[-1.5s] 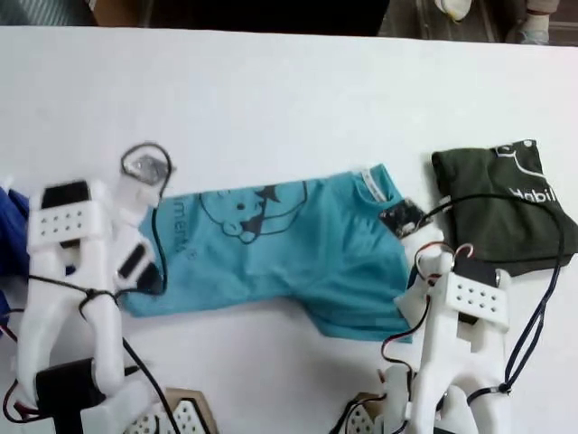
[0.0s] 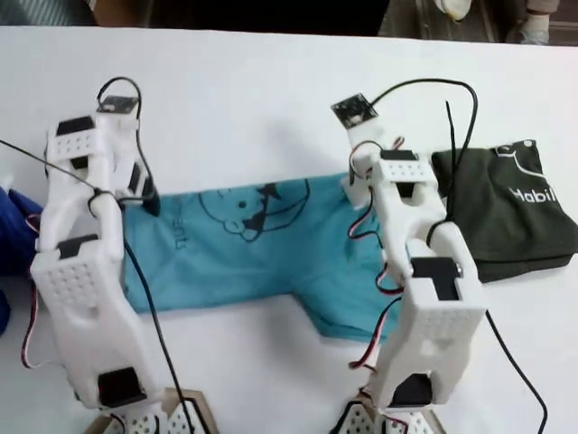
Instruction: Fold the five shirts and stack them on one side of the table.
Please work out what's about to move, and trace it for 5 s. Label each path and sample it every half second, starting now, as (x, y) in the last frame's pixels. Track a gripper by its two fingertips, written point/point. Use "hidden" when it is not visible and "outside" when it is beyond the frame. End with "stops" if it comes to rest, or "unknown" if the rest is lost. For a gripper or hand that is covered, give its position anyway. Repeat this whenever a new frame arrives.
teal shirt: (275, 248) (272, 243) (270, 238) stops
left gripper: (156, 215)/(124, 215) (159, 200)/(135, 200) (161, 185)/(145, 185) (166, 177)/(152, 178) (174, 181)/(153, 181) (176, 202)/(149, 201) (174, 233)/(143, 232) (171, 245)/(139, 244) (167, 244)/(137, 243) (163, 243)/(136, 242) (163, 239)/(136, 241)
right gripper: (342, 184)/(357, 177) (343, 179)/(355, 174) (344, 175)/(354, 171) (349, 171)/(358, 167) (360, 166)/(370, 161) (353, 194)/(365, 188) (334, 245)/(348, 235) (320, 278)/(334, 266) (308, 299)/(322, 286) (297, 320)/(310, 306) (297, 314)/(307, 306)

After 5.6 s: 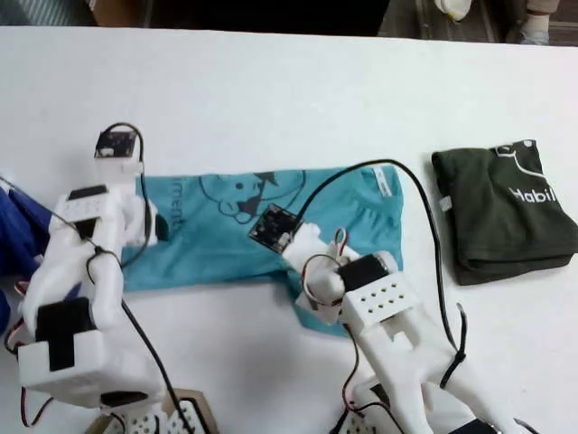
right gripper: (295, 303)/(303, 297) (293, 318)/(302, 311) (302, 297)/(312, 288) (319, 247)/(329, 238) (335, 195)/(345, 188) (351, 173)/(360, 168) (329, 179)/(343, 170) (315, 282)/(315, 250) (307, 339)/(296, 309) (310, 331)/(309, 315) (314, 310)/(316, 302)

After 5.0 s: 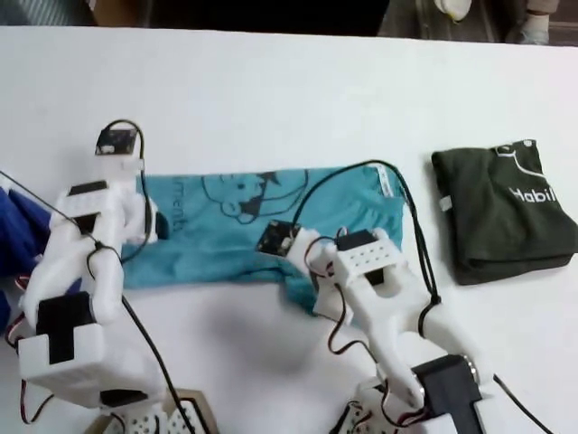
teal shirt: (269, 233) (267, 231) (262, 227) (257, 222) stops
right gripper: (314, 310)/(316, 302) (312, 298)/(315, 289) (308, 253)/(311, 245) (303, 208)/(308, 201) (303, 185)/(306, 175) (284, 209)/(286, 192) (264, 215)/(267, 196) (302, 206)/(306, 187) (324, 216)/(329, 198) (329, 199)/(339, 183) (334, 200)/(346, 185)

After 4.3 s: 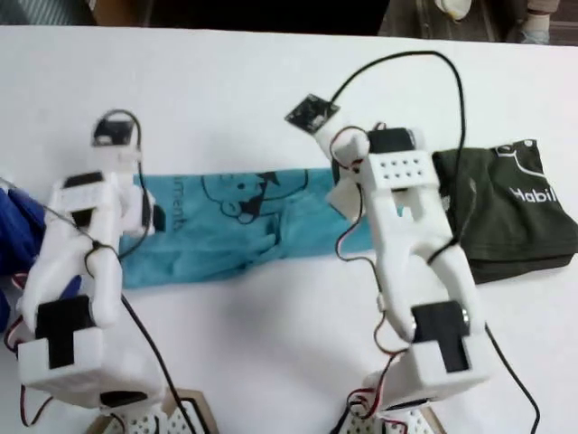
teal shirt: (256, 221) (256, 221) (256, 221) (255, 221) (241, 221) (232, 220) (258, 218) (276, 216) (286, 215) (291, 218) (291, 231)
left gripper: (163, 231)/(135, 233) (164, 235)/(131, 237) (165, 238)/(127, 240) (160, 240)/(131, 242) (134, 235)/(124, 236) (147, 220)/(138, 221) (242, 202)/(234, 200) (292, 197)/(284, 194) (312, 202)/(305, 199) (335, 212)/(324, 208) (336, 215)/(315, 206)
right gripper: (327, 198)/(337, 183) (332, 199)/(343, 184) (337, 201)/(349, 185) (346, 200)/(360, 185) (367, 214)/(382, 200) (396, 254)/(412, 244) (428, 296)/(442, 289) (440, 326)/(453, 317) (439, 344)/(451, 331) stops

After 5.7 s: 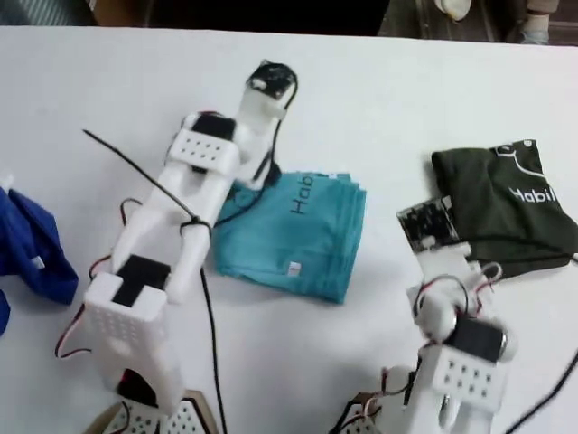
teal shirt: (290, 232) (284, 231) (273, 221) stops
left gripper: (273, 184)/(247, 182) (239, 195)/(228, 193) (215, 183)/(203, 182) (202, 167)/(183, 165) (191, 160)/(172, 159) (192, 161)/(172, 160) (193, 167)/(174, 166) stops
right gripper: (407, 291)/(423, 285) (367, 229)/(383, 221) (331, 199)/(346, 188) (308, 171)/(322, 163) (296, 165)/(308, 156) (292, 156)/(305, 148) (307, 146)/(320, 140) (296, 153)/(309, 146) (294, 166)/(305, 155) (292, 155)/(303, 146) (291, 155)/(301, 149)

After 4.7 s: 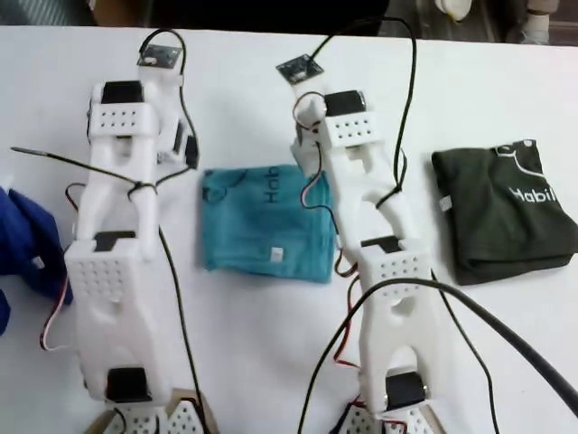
teal shirt: (272, 221) (272, 221) (277, 215) (282, 209) stops
left gripper: (193, 168)/(174, 167) (193, 168)/(174, 167) (193, 168)/(174, 167) (193, 168)/(174, 167) (193, 168)/(174, 167) (211, 172)/(192, 170) (232, 165)/(213, 163) (236, 181)/(219, 180) (236, 153)/(217, 151) (220, 147)/(198, 145) (199, 149)/(177, 148)
right gripper: (291, 148)/(302, 141) (292, 159)/(301, 154) (302, 148)/(311, 143) (311, 138)/(320, 133) (312, 138)/(322, 133) (307, 147)/(318, 139) (306, 192)/(315, 177) (305, 226)/(316, 210) (321, 229)/(333, 215) (324, 172)/(338, 163) (298, 161)/(311, 150)

